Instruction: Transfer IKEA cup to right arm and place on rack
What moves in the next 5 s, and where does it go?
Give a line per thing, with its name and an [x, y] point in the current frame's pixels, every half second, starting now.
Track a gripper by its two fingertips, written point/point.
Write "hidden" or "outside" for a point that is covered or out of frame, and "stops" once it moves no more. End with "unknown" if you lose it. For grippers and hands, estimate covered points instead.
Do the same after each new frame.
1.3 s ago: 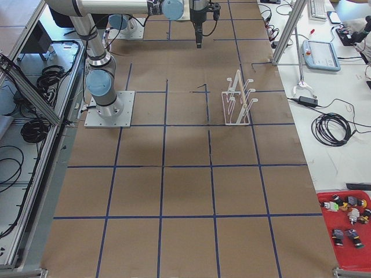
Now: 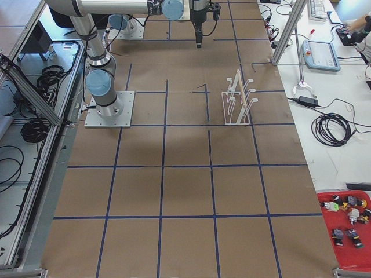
robot's left gripper: outside outside outside outside outside/[198, 1] [200, 3]/[199, 9] [198, 8]/[197, 14] [197, 9]/[196, 15] [196, 10]/[196, 13] [199, 7]/[199, 7] outside
robot's right gripper: [199, 37]/[199, 48] [199, 37]/[199, 48] [201, 37]/[200, 48] [207, 34]/[207, 46] [209, 31]/[211, 44] [212, 24]/[214, 38] [212, 18]/[215, 33] [209, 11]/[210, 29] [204, 9]/[203, 28] [202, 6]/[200, 24] [201, 3]/[200, 21]

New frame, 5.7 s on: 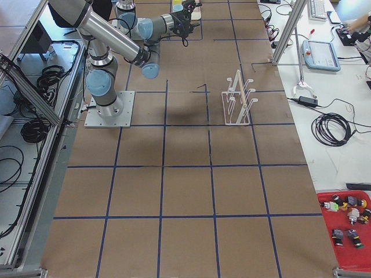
white cup: hidden hidden [230, 0] [219, 8] [207, 17] [204, 18] stops
robot's left gripper: outside outside outside [212, 7]/[212, 7] [200, 17]/[199, 17] stops
robot's right gripper: [202, 6]/[200, 23] [204, 10]/[201, 27] [205, 11]/[202, 28] [206, 15]/[201, 30] [207, 21]/[200, 35] [208, 27]/[200, 40] [204, 23]/[196, 35] [202, 19]/[192, 30] [205, 16]/[196, 27] [208, 15]/[198, 26] [209, 15]/[199, 26]

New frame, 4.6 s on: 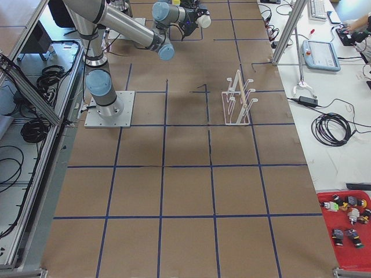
white cup: [203, 20] [204, 19] [204, 19] [204, 20] [204, 20] [209, 22] [221, 25] [233, 28] [243, 40] [251, 51] [253, 59]
robot's left gripper: [198, 16]/[197, 16] [198, 16]/[197, 16] [198, 16]/[197, 16] [198, 16]/[198, 16] [202, 14]/[196, 15] [207, 9]/[196, 10] [214, 1]/[205, 3] outside outside outside outside
robot's right gripper: [209, 15]/[199, 26] [210, 14]/[200, 25] [210, 14]/[201, 25] [210, 15]/[202, 24] [209, 16]/[202, 24] [210, 17]/[203, 25] [223, 21]/[217, 32] [238, 23]/[234, 36] [247, 35]/[245, 48] [256, 48]/[257, 60] [260, 59]/[261, 70]

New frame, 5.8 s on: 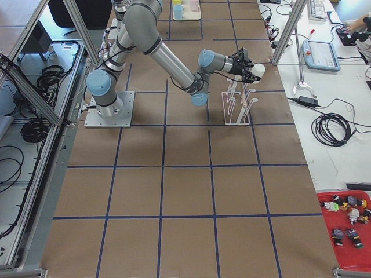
white cup: [256, 73] [252, 82] [250, 87] stops
light blue cup: [178, 12] [178, 12] [178, 12] [178, 12] [178, 10] [177, 5] hidden hidden hidden hidden [218, 3]
robot's left gripper: outside outside/[178, 2] [179, 5]/[179, 11] [178, 7]/[178, 14] [177, 9]/[177, 14] [178, 11]/[178, 11] outside outside outside outside outside
robot's right gripper: [259, 69]/[260, 79] [255, 69]/[257, 82] [256, 67]/[257, 81] [257, 56]/[260, 70] [250, 37]/[252, 52] [234, 22]/[234, 40] [221, 16]/[218, 34] [218, 17]/[213, 34] stops

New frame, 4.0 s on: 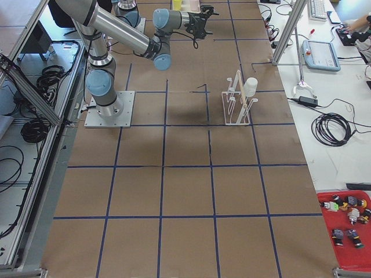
light blue cup: hidden hidden [218, 3] [215, 6] [212, 9] [212, 12] [211, 14] [211, 15] stops
robot's left gripper: outside outside outside [208, 7]/[207, 7] [206, 11]/[206, 11] [205, 14]/[205, 14] stops
robot's right gripper: [218, 16]/[213, 33] [219, 16]/[213, 33] [219, 16]/[213, 33] [220, 16]/[213, 32] [218, 18]/[210, 32] [215, 15]/[206, 28] [213, 15]/[203, 28] [212, 13]/[202, 25] [215, 12]/[204, 23] stops

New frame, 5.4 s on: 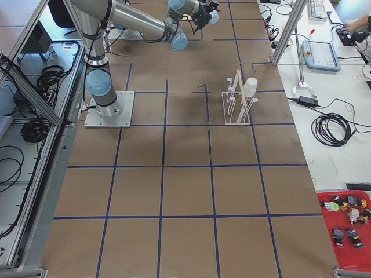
light blue cup: [212, 17] [212, 17] [213, 17] [214, 17] [215, 16] [219, 19] [232, 32] [244, 44] [256, 59] [268, 79] [267, 86]
robot's left gripper: [204, 14]/[204, 14] [204, 14]/[204, 14] [204, 14]/[204, 14] [206, 13]/[203, 14] [210, 9]/[198, 10] outside outside outside outside outside outside
robot's right gripper: [218, 12]/[208, 23] [219, 13]/[209, 24] [218, 13]/[210, 22] [218, 13]/[210, 22] [218, 13]/[210, 22] [224, 14]/[217, 24] [239, 20]/[233, 32] [251, 32]/[248, 45] [260, 54]/[260, 67] [273, 72]/[275, 83] [269, 85]/[271, 96]

